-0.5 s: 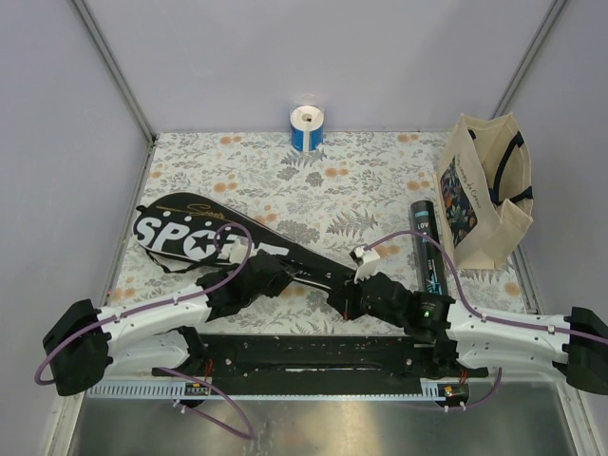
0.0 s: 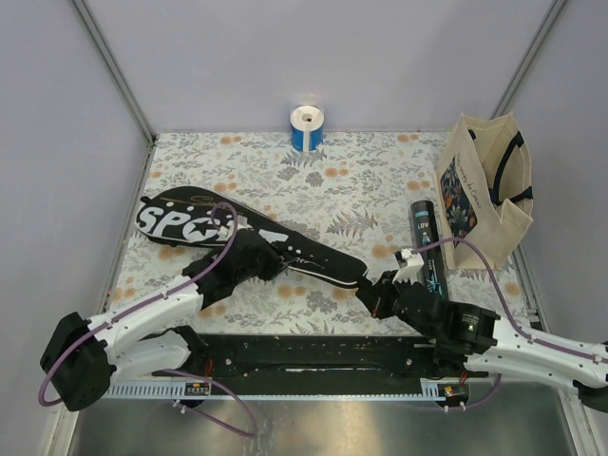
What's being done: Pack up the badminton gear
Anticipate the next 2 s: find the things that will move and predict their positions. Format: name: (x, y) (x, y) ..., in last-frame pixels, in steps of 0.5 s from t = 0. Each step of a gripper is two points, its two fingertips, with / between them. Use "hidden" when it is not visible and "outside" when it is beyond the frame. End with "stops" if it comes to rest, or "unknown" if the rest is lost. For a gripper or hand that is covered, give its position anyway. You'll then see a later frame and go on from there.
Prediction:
black racket cover bag: (237, 234) (256, 222) (270, 219) (273, 226) (273, 226)
robot's left gripper: (293, 258)/(294, 257) (298, 253)/(299, 252) (292, 244)/(293, 244) (252, 258)/(281, 249) (233, 216)/(259, 220)
robot's right gripper: (357, 292)/(357, 292) (360, 289)/(360, 289) (352, 296)/(369, 291) (358, 286)/(385, 277) (394, 252)/(420, 243)

